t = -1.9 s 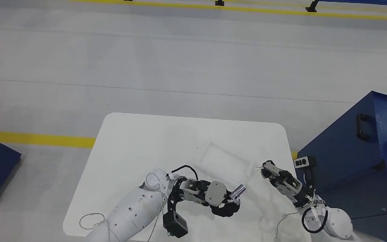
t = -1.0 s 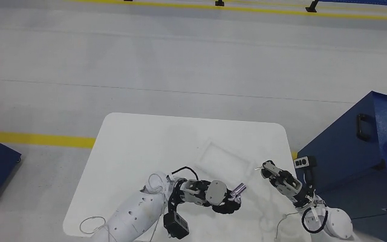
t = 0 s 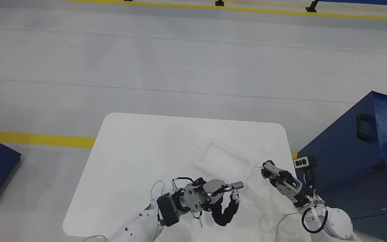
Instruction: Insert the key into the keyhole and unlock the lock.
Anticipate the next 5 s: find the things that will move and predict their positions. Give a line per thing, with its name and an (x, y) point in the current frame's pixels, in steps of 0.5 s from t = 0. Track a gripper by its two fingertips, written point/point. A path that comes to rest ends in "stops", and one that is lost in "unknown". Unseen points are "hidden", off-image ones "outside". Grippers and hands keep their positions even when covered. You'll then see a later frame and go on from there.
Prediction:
chain lock with black sleeve: (226, 203) (221, 193) (217, 186) (216, 183) (216, 183) (216, 183) (212, 183) stops
silver key: (262, 168) (262, 168) (262, 168) (262, 168) (262, 168) (262, 168) (262, 168) (262, 168) (258, 167) (240, 164) (237, 164)
robot's left gripper: (224, 188)/(225, 189) (222, 183)/(222, 184) (210, 162)/(210, 163) (206, 162)/(207, 162) (205, 161)/(205, 161) (205, 161)/(205, 162) (199, 160)/(199, 160) (198, 165)/(198, 165) stops
robot's right gripper: (263, 163)/(263, 163) (263, 163)/(263, 163) (263, 163)/(263, 163) (263, 163)/(263, 163) (263, 163)/(263, 163) (263, 163)/(263, 163) (263, 163)/(263, 163) (263, 163)/(263, 163) (263, 161)/(263, 161) (239, 159)/(239, 159) (236, 159)/(236, 159)

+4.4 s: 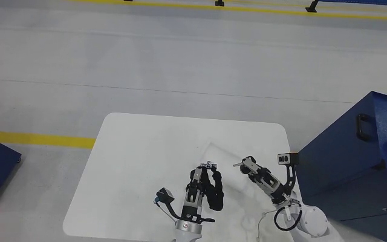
silver key: (241, 164) (238, 164) (235, 164) (233, 163) (231, 165) (230, 167) (229, 167) (228, 167) (226, 167) stops
robot's right gripper: (243, 159)/(243, 159) (236, 159)/(236, 159) (236, 159)/(236, 159) (236, 159)/(236, 159) (233, 163)/(233, 162) (233, 162)/(233, 162) (234, 163)/(234, 163) (231, 163)/(231, 163) (229, 164)/(229, 164) stops

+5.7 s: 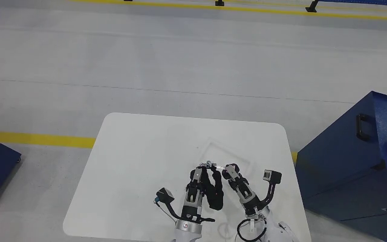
robot's right gripper: (226, 165)/(226, 165) (226, 164)/(226, 164) (225, 164)/(225, 164) (223, 164)/(223, 164) (224, 163)/(222, 163) (235, 169)/(227, 168) (243, 162)/(238, 162) (233, 161)/(233, 161) stops

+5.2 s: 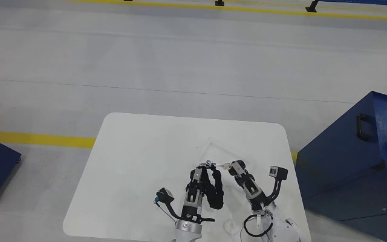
robot's right gripper: (232, 161)/(232, 161) (231, 161)/(231, 161) (230, 160)/(230, 160) (232, 159)/(232, 159) (230, 155)/(230, 155) (232, 156)/(232, 156) (229, 153)/(228, 153) (227, 155)/(226, 155) stops

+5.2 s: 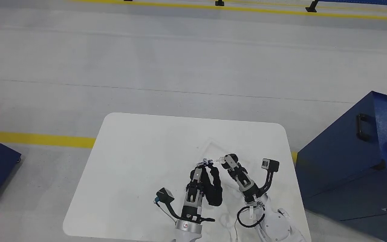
silver key: (219, 160) (219, 160) (219, 160) (219, 161) (219, 161) (219, 161) (220, 162) (221, 162) (221, 163) (224, 163) (227, 167)
robot's right gripper: (225, 155)/(225, 155) (224, 156)/(224, 156) (223, 156)/(223, 156) (223, 156)/(223, 156) (221, 158)/(221, 158) (222, 159)/(222, 159) (221, 159)/(221, 159) (222, 159)/(222, 159) (228, 160)/(222, 163) (243, 168)/(230, 168) (245, 167)/(231, 170)

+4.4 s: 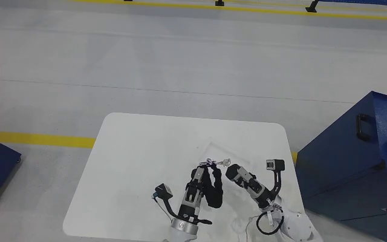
robot's right gripper: (240, 168)/(228, 168) (245, 168)/(231, 171) (248, 164)/(232, 170) (242, 163)/(230, 168) (230, 165)/(228, 166) (228, 167)/(228, 167) (229, 167)/(226, 168) (226, 168)/(226, 168) (225, 168)/(225, 168) stops

